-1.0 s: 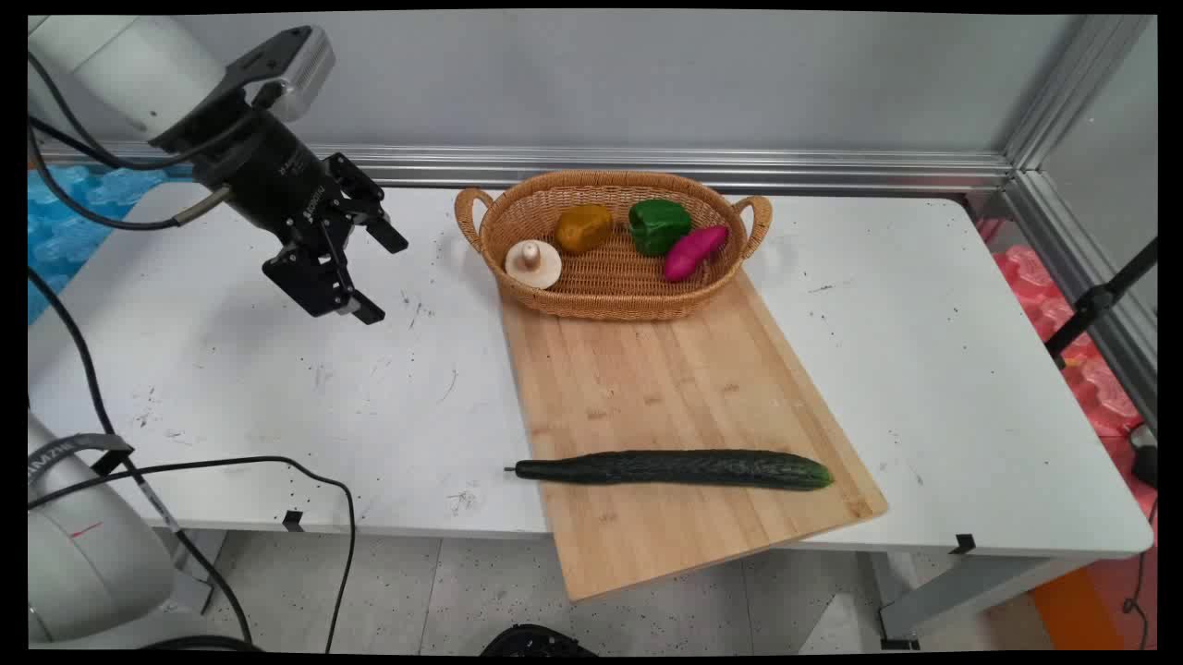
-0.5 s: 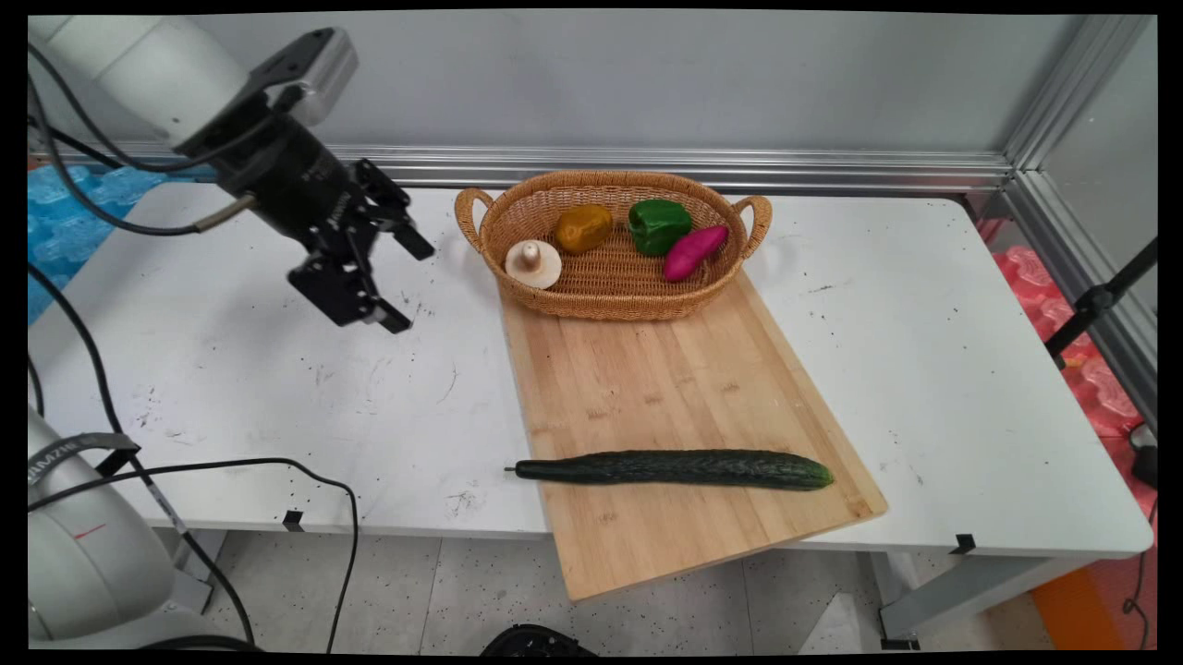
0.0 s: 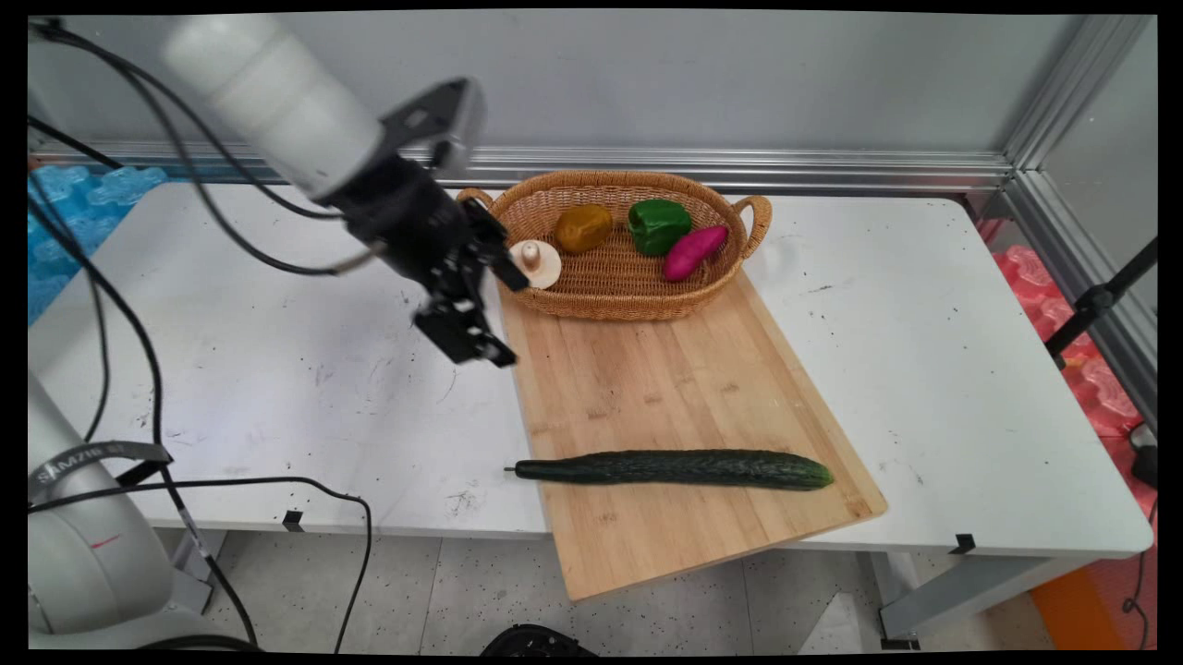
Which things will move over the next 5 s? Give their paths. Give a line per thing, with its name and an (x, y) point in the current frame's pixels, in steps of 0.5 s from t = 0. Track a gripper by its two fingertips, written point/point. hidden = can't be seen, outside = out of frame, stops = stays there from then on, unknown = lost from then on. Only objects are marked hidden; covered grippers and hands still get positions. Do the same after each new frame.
dark green cucumber: (675, 469) (675, 469) (675, 469) (675, 469) (675, 468) (676, 456) (665, 394) (657, 334) (662, 288) (667, 241) (676, 227)
black robot gripper: (510, 362)/(523, 286) (568, 404)/(578, 333) (625, 445)/(633, 379) (676, 483)/(681, 422) (689, 490)/(691, 441) (689, 472)/(691, 445) (678, 408)/(681, 382) (670, 347)/(674, 323) (676, 300)/(679, 278) (681, 253)/(684, 232) (689, 238)/(691, 218)

